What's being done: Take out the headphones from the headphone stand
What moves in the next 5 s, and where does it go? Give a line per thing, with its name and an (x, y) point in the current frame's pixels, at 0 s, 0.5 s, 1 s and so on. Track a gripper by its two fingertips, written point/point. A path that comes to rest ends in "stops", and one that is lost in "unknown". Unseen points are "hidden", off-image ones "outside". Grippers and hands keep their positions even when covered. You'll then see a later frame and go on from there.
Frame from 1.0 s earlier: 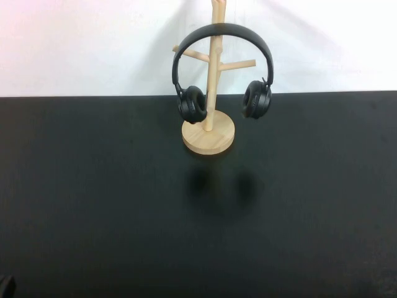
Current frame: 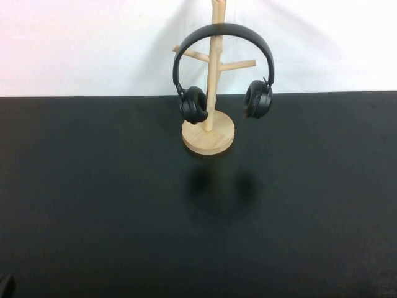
black headphones: (223, 73) (221, 73) (221, 73) (223, 73) (222, 74) (221, 74) (220, 74) (221, 74) (225, 86) (216, 96) (213, 166)
robot's left gripper: outside outside (2, 237)/(2, 237) (68, 120)/(68, 120) (141, 49)/(159, 62) (167, 24)/(189, 43) (177, 27)/(197, 47) (185, 26)/(198, 40) (204, 35)/(206, 38) (189, 44)/(191, 47) (176, 162)/(178, 164)

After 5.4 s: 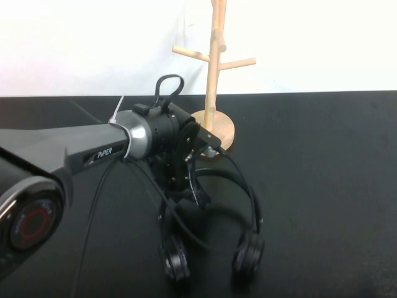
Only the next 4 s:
black headphones: (212, 222) (214, 215) stops
robot's left gripper: (175, 195)/(177, 196) (175, 183)/(183, 189) (170, 148)/(181, 155) (93, 172)/(93, 172) (64, 210)/(64, 210) (7, 209)/(7, 209) outside outside outside

